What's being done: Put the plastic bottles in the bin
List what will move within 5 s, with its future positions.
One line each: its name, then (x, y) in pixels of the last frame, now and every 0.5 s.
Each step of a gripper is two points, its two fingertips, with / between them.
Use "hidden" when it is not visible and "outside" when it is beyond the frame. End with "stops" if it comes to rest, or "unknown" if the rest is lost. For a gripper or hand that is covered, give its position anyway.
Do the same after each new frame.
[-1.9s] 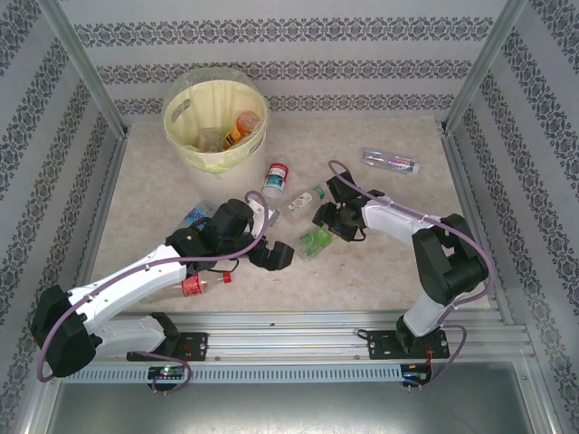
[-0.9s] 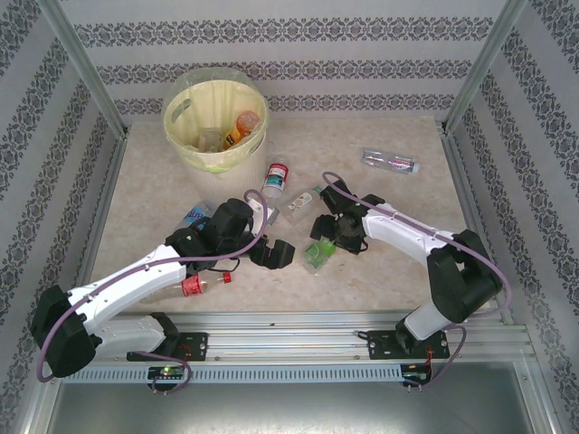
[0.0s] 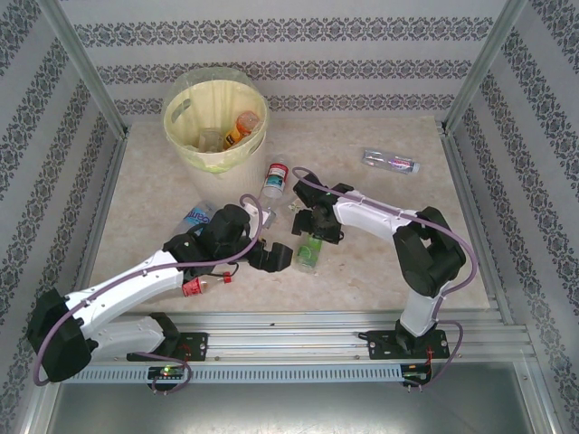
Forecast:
green-label bottle: (311, 249) (315, 250) (308, 232) (303, 223) (303, 223) (303, 221) (293, 189) (265, 133) (234, 103) (218, 105) (219, 137)
robot's left gripper: (266, 243)/(291, 254) (265, 243)/(290, 254) (271, 247)/(294, 253) (284, 244)/(305, 244) (296, 239)/(309, 238) (297, 236)/(310, 235) (299, 212)/(312, 212) (263, 158)/(279, 159) (225, 126)/(246, 124) (208, 122)/(229, 119) (200, 128)/(224, 123)
robot's right gripper: (301, 232)/(326, 238) (309, 237)/(326, 240) (303, 219)/(319, 221) (297, 212)/(312, 215) (296, 214)/(311, 216) (308, 203)/(331, 209) (315, 201)/(339, 201) (323, 197)/(347, 195) (330, 202)/(355, 200) (337, 211)/(365, 211) (339, 208)/(368, 212)

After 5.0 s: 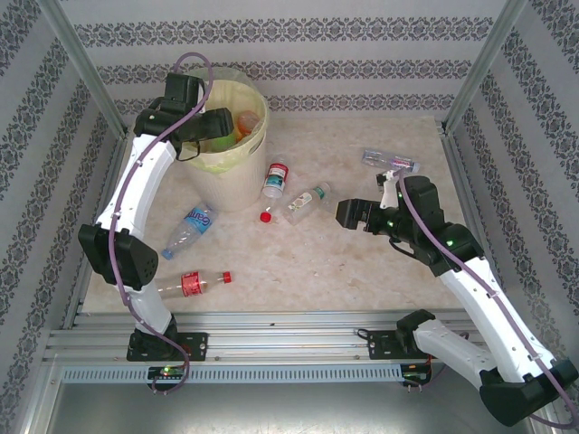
green-label bottle: (219, 137) (207, 141) stops
clear unlabelled bottle with white cap: (346, 211) (346, 211) (346, 211) (346, 211) (346, 211) (346, 211) (346, 213) (346, 217) (345, 203) (331, 205) (324, 205)
robot's left gripper: (200, 128)/(225, 123) (198, 123)/(231, 118) (237, 174)/(264, 182) (271, 216)/(294, 226) (279, 218)/(303, 228) (281, 220)/(304, 230) (283, 222)/(307, 232) (283, 222)/(307, 232) (292, 226)/(314, 236) (300, 223)/(320, 234) (312, 227)/(327, 234)
robot's right gripper: (339, 208)/(368, 212) (345, 205)/(374, 213) (353, 199)/(380, 212) (348, 203)/(371, 223) (351, 194)/(362, 222) (352, 199)/(355, 226) (349, 203)/(349, 229) (352, 207)/(354, 225) (351, 179)/(360, 192) (323, 193)/(337, 201) (315, 197)/(329, 203)

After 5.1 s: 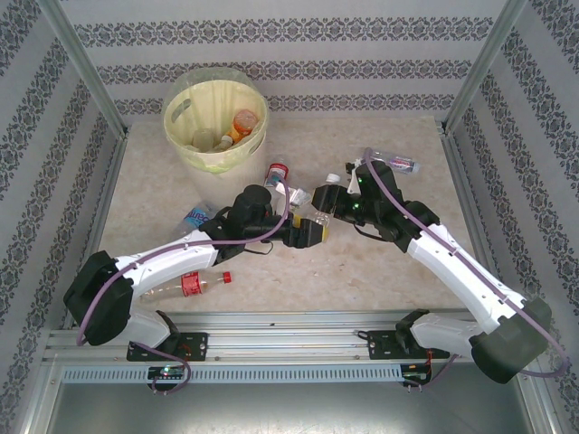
clear unlabelled bottle with white cap: (324, 205) (324, 205) (306, 184) (268, 125) (231, 103) (214, 108) (214, 118) stops
robot's left gripper: (314, 225)/(327, 232) (316, 226)/(326, 230) (302, 213)/(312, 217) (262, 145)/(277, 148) (217, 115)/(237, 113) (206, 126)/(228, 121) (202, 128)/(234, 119) (222, 150)/(253, 151) (278, 208)/(303, 222) (288, 225)/(312, 239) (293, 226)/(317, 238)
robot's right gripper: (314, 198)/(329, 204) (310, 197)/(333, 205) (325, 187)/(345, 193) (327, 196)/(346, 197) (334, 197)/(357, 199) (336, 198)/(361, 203) (340, 194)/(366, 200) (357, 180)/(384, 192) (389, 160)/(404, 186) (399, 150)/(403, 179) (400, 143)/(399, 171)

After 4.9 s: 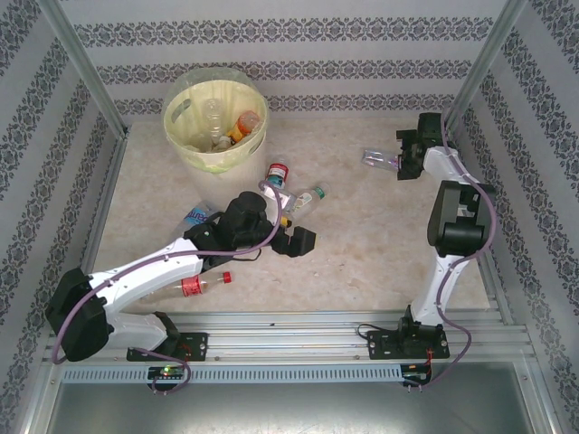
clear bottle with pink label: (390, 161) (389, 161) (388, 158) (387, 155) (386, 158) (382, 168) (377, 179) (363, 186) (352, 199) (349, 203) (349, 204)
robot's left gripper: (292, 224)/(316, 237) (294, 225)/(318, 238) (294, 226)/(318, 237) (294, 227)/(318, 238) (293, 230)/(317, 241) (295, 228)/(319, 238) (304, 226)/(328, 238) (311, 220)/(333, 232) (320, 215)/(342, 226) (331, 219)/(344, 226) (335, 221)/(343, 225)
robot's right gripper: (400, 141)/(400, 170) (400, 145)/(399, 170) (399, 147)/(397, 169) (398, 149)/(396, 162) (397, 150)/(396, 162) (395, 162)/(396, 174) (389, 169)/(393, 181) (368, 172)/(376, 181) (352, 190)/(363, 197) (349, 193)/(360, 200) (347, 192)/(362, 201)

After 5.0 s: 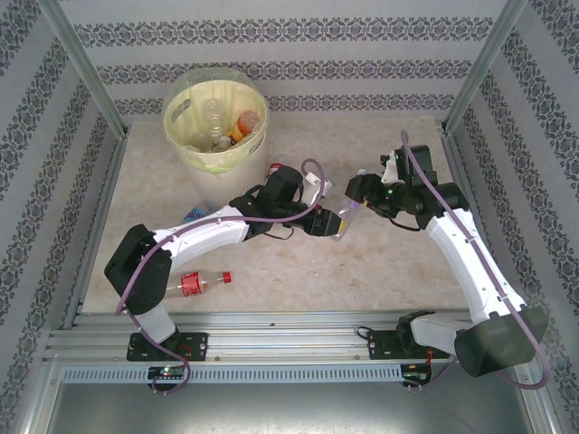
clear bottle with pink label: (349, 204) (343, 188) (292, 136) (234, 95) (232, 113) (235, 126) (237, 136) stops
robot's left gripper: (335, 221)/(343, 225) (329, 207)/(336, 211) (282, 159)/(294, 163) (224, 121)/(240, 122) (215, 134)/(235, 136) (207, 128)/(238, 131) (247, 162)/(276, 175) (281, 187)/(307, 201) (289, 196)/(312, 210) (296, 194)/(317, 208) (295, 204)/(310, 213)

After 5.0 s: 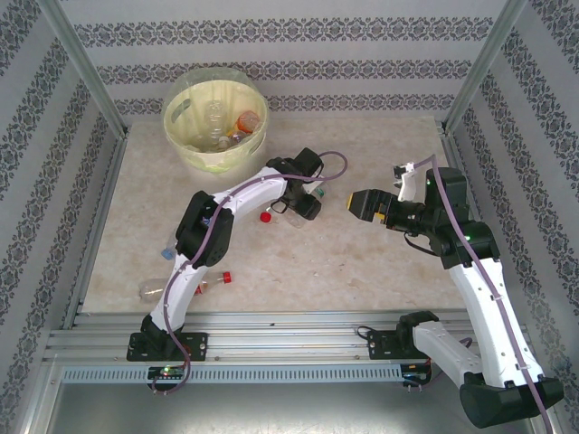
clear bottle with pink label: (237, 137) (237, 137) hidden hidden (237, 137) (230, 145) stops
white-label bottle with green neck band: (307, 204) (310, 194) (301, 139) (258, 109) (221, 110) (201, 132) (195, 142) stops
robot's left gripper: (296, 204)/(310, 213) (301, 197)/(315, 205) (298, 145)/(316, 155) (227, 112)/(249, 115) (202, 118)/(223, 118) (187, 143)/(212, 138) (184, 135)/(214, 129) (173, 139)/(206, 137) (173, 225)/(203, 218) (171, 274)/(197, 250) (172, 289)/(192, 259)
robot's right gripper: (348, 201)/(370, 208) (349, 201)/(370, 207) (346, 189)/(364, 194) (335, 190)/(352, 194) (335, 189)/(353, 193) (335, 190)/(354, 195) (335, 192)/(355, 197) (334, 198)/(353, 202) (331, 208)/(350, 210) (328, 213)/(348, 216) (330, 216)/(351, 219)

